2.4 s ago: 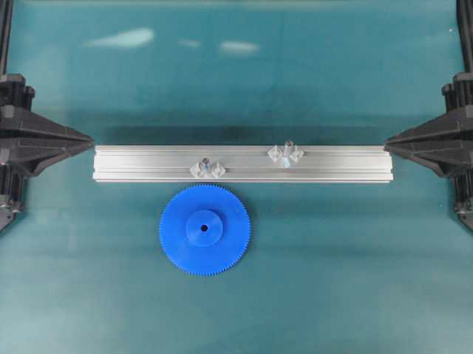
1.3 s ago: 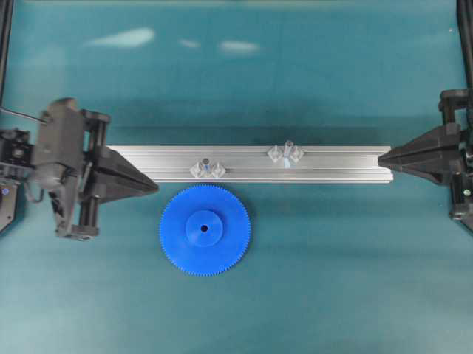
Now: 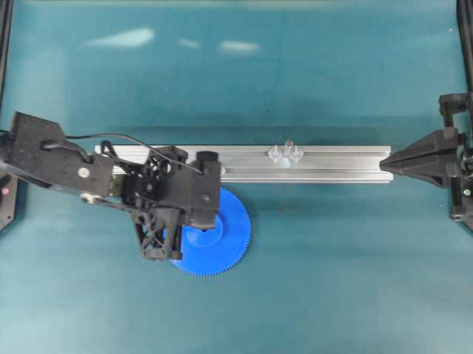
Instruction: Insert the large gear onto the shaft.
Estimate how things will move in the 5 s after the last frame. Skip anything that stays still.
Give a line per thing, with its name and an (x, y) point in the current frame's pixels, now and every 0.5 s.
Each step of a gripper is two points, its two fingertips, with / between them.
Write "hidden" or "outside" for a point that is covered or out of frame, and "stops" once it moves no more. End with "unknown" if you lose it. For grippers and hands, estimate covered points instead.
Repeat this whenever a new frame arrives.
robot's left gripper: (196, 216)/(196, 219) (199, 224)/(199, 227) (199, 224)/(199, 227) (201, 225)/(201, 229) (200, 225)/(199, 228) (198, 218)/(195, 235) (206, 205)/(201, 253) stops

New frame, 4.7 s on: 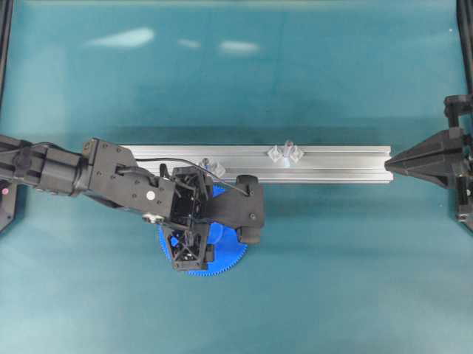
large blue gear: (203, 230) (203, 230) (206, 229) (208, 229) (212, 226) (224, 213) (240, 182) (263, 152) (287, 141) (292, 140) (295, 138)
robot's left gripper: (205, 206)/(204, 254) (204, 211)/(204, 250) (204, 211)/(204, 250) (206, 211)/(206, 250) (210, 205)/(210, 246) (225, 191)/(223, 234) (238, 156)/(236, 200) (259, 126)/(257, 170) (288, 116)/(282, 160) (299, 117)/(295, 159) (298, 118)/(295, 158)
robot's right gripper: (395, 170)/(394, 166) (395, 171)/(394, 166) (395, 171)/(394, 166) (395, 171)/(394, 166) (395, 171)/(394, 166) (395, 170)/(394, 165) (395, 170)/(394, 165) (395, 167)/(395, 162) (398, 163)/(398, 159) stops

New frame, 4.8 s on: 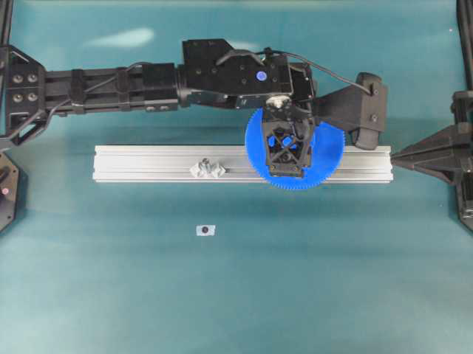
large blue gear: (295, 139) (294, 135) (293, 135) (294, 148) (290, 142) (290, 142) (290, 142) (289, 144) (288, 147) stops
robot's left gripper: (299, 118)/(296, 158) (296, 111)/(294, 151) (290, 114)/(290, 154) (294, 131)/(294, 171) (286, 119)/(287, 158) (285, 117)/(286, 156) (286, 117)/(286, 157) (286, 117)/(287, 156) (287, 114)/(288, 159) (288, 112)/(290, 157) (294, 114)/(295, 160)

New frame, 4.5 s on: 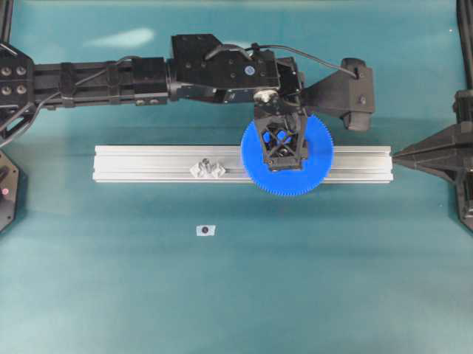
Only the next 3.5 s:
robot's left gripper: (289, 112)/(290, 157) (294, 115)/(295, 161) (292, 116)/(293, 163) (294, 113)/(295, 162) (294, 114)/(296, 163) (299, 112)/(301, 162) stops

